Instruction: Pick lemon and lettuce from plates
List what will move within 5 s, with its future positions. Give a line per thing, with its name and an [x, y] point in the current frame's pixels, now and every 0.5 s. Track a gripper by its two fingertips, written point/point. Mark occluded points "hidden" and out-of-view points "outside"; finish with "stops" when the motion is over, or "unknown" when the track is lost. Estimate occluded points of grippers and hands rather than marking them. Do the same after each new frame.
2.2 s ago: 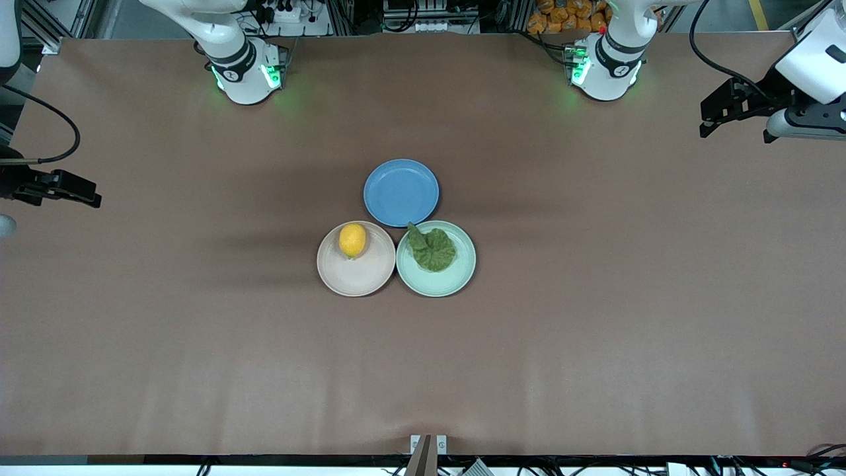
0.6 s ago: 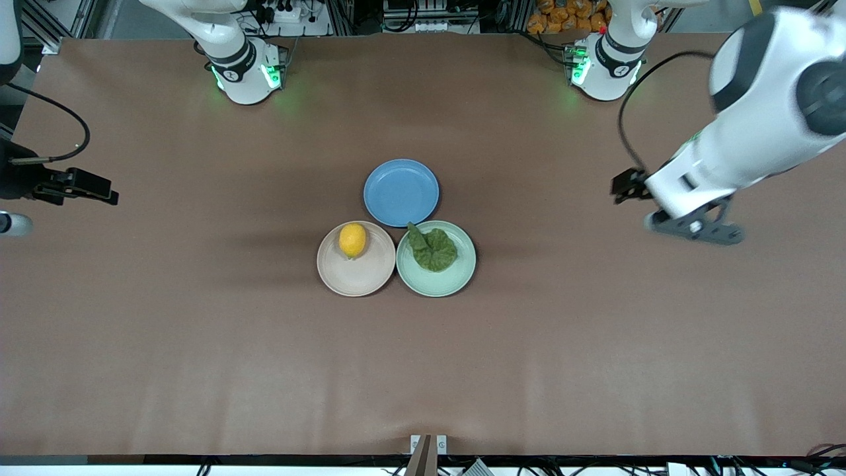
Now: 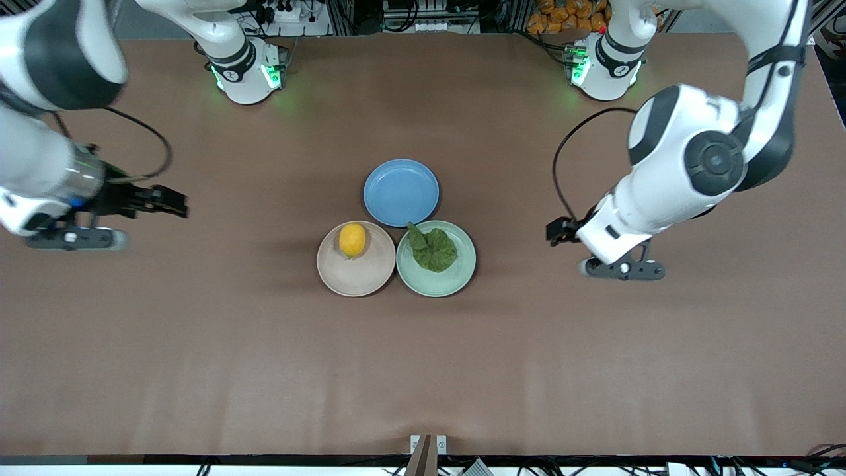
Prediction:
yellow lemon: [352, 239] [352, 239] [352, 239] [352, 239] [352, 239] [352, 239] [352, 239] [350, 241] [348, 244] [346, 246] [331, 254]
green lettuce leaf: [432, 247] [432, 247] [432, 247] [432, 247] [432, 247] [432, 247] [432, 247] [436, 250] [442, 255] [448, 260] [490, 271]
robot's left gripper: [554, 242]/[598, 245] [495, 274]/[536, 275] [438, 284]/[475, 282] [417, 284]/[449, 279] [403, 272]/[435, 268] [414, 262]/[447, 258] [405, 253]/[438, 251] [406, 250]/[438, 248] [415, 251]/[429, 251] [431, 256]/[434, 256] [477, 267]/[480, 266]
robot's right gripper: [135, 213]/[183, 212] [211, 216]/[256, 218] [260, 229]/[301, 232] [295, 231]/[334, 234] [324, 232]/[359, 236] [332, 239]/[367, 242] [333, 242]/[367, 245] [336, 240]/[370, 243] [343, 241]/[367, 242] [338, 245]/[363, 247] [326, 249]/[352, 252]

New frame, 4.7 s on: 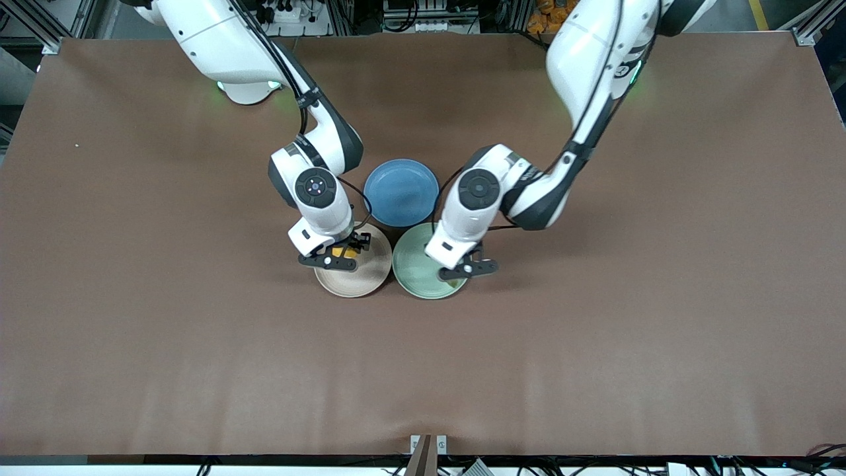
yellow lemon: [345, 247] [322, 259] [284, 267] [232, 272] [192, 274] [166, 275] [163, 276] [177, 276] [190, 277] [200, 275] [204, 273]
green lettuce leaf: [451, 262] [513, 277] [574, 286] [606, 270] [605, 236] [613, 222] [615, 224] [608, 229] [600, 234] stops
robot's left gripper: [445, 260]/[447, 259] [502, 277]/[505, 276] [564, 288]/[566, 288] [597, 266]/[599, 265] [583, 229]/[586, 229] [592, 221]/[595, 221] [608, 214]/[625, 215] [607, 216]/[648, 219] [619, 225]/[663, 227] [640, 229]/[685, 229] [664, 211]/[715, 211]
robot's right gripper: [332, 246]/[357, 249] [318, 252]/[345, 254] [270, 265]/[299, 267] [219, 274]/[249, 276] [174, 274]/[206, 276] [155, 276]/[187, 277] [150, 281]/[180, 281] [170, 282]/[198, 282] [182, 278]/[208, 278] [189, 275]/[214, 274] [192, 272]/[218, 271]

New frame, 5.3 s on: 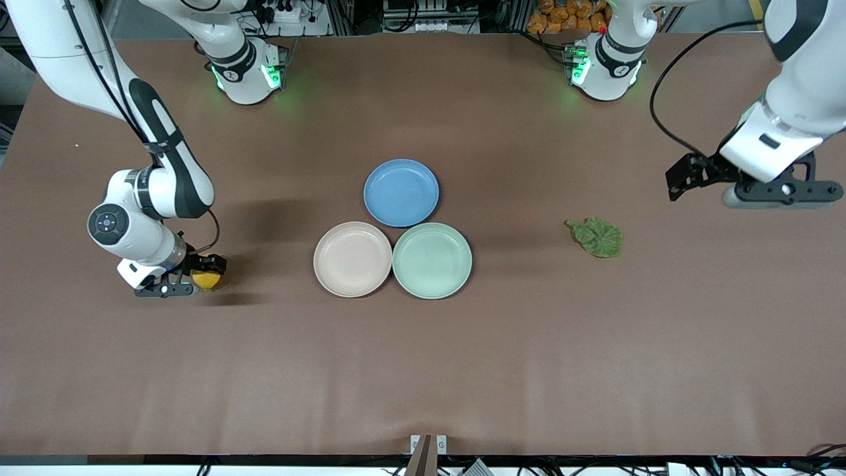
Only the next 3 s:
robot's left gripper: [672, 198]/[725, 198] [678, 165]/[734, 168] [682, 161]/[738, 165] [691, 162]/[747, 165] stops
robot's right gripper: [189, 272]/[220, 271] [171, 273]/[208, 272] [139, 272]/[180, 272] [112, 255]/[157, 256] [69, 213]/[118, 215] [64, 194]/[115, 195] [62, 191]/[114, 192]

